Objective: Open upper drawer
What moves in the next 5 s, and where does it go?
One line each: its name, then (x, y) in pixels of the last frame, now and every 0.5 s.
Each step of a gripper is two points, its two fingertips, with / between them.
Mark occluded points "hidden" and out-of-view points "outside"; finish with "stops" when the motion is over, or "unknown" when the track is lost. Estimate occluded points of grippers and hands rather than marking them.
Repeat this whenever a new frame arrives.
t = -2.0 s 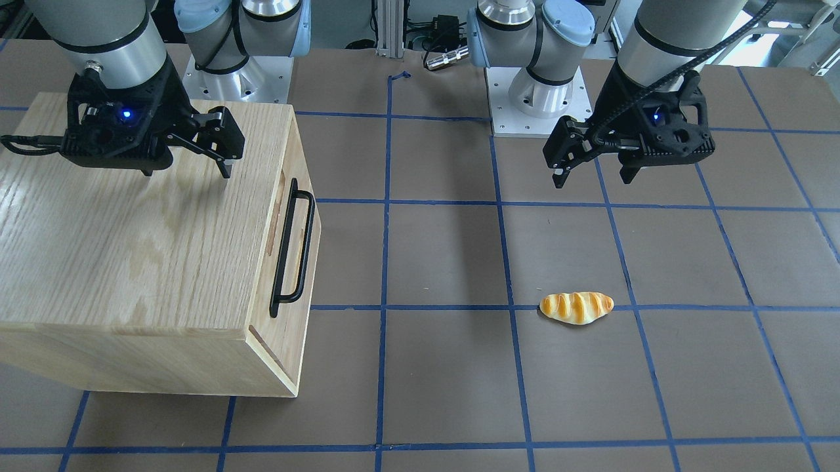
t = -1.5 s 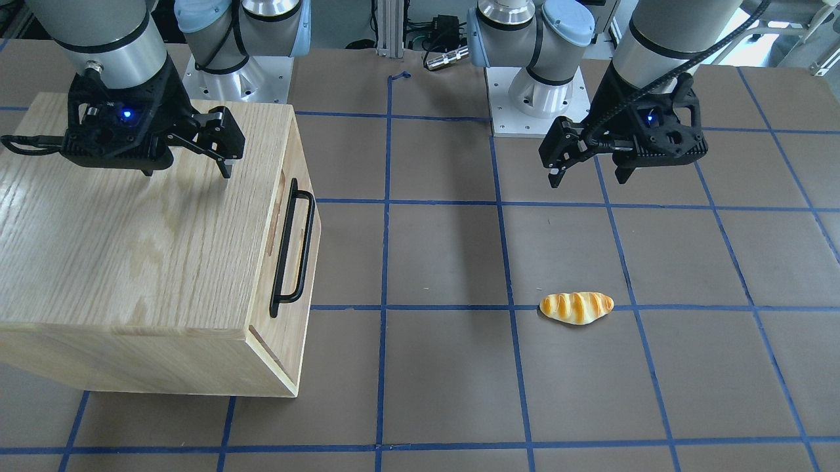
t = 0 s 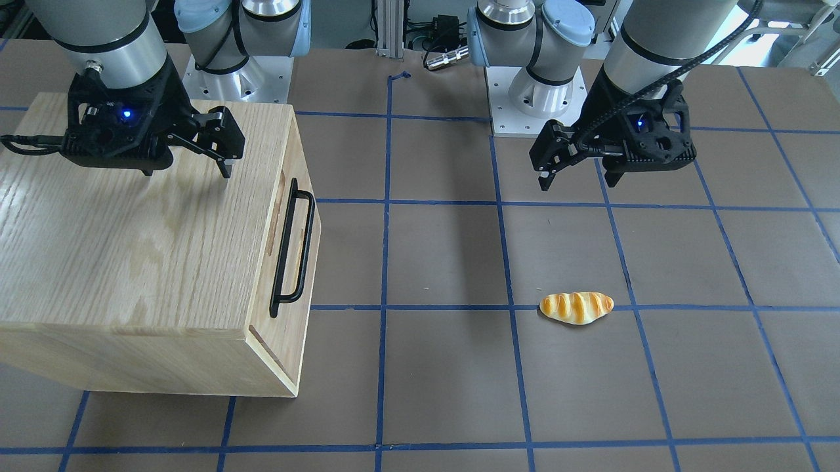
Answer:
robot's left gripper: (608, 176)/(546, 181) (558, 187)/(499, 185) (482, 214)/(422, 211) (403, 228)/(342, 227) (370, 233)/(310, 230) (363, 236)/(304, 231) (357, 236)/(299, 230) (355, 240)/(297, 234) (356, 240)/(298, 234) (358, 241)/(300, 236) (366, 248)/(308, 243)

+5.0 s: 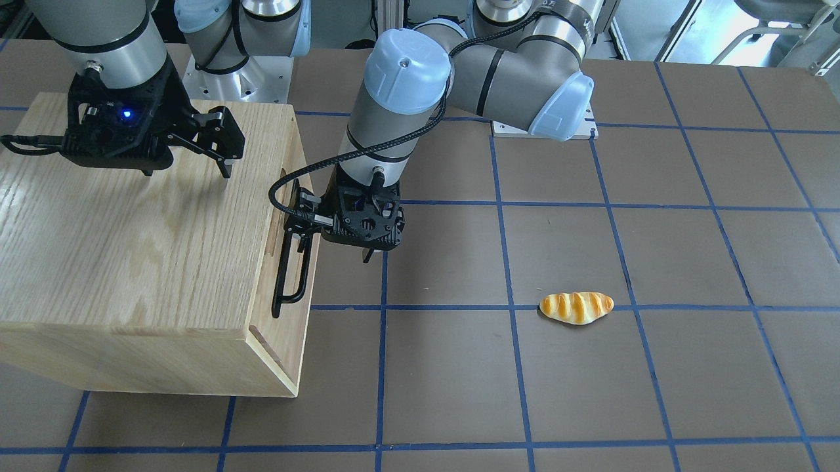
wooden upper drawer with black handle: (181, 241) (189, 241) (199, 241) (215, 241) (228, 242) (241, 243) (255, 243) (268, 243) (280, 244) (289, 244) (293, 244)
robot's left gripper: (366, 249)/(309, 243) (374, 253)/(316, 247) (384, 259)/(326, 254) (401, 266)/(343, 263) (411, 271)/(353, 269) (425, 278)/(367, 276) (437, 283)/(379, 282) (452, 285)/(394, 286) (464, 288)/(406, 289) (474, 291)/(416, 291) (478, 291)/(419, 292)

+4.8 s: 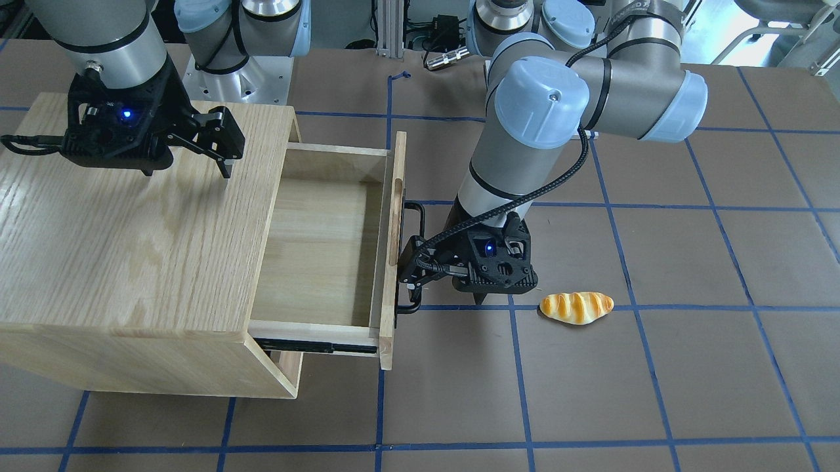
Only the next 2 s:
robot's left gripper: (476, 291)/(418, 291) (479, 287)/(420, 287) (492, 249)/(430, 249) (576, 224)/(510, 228) (645, 202)/(580, 209)

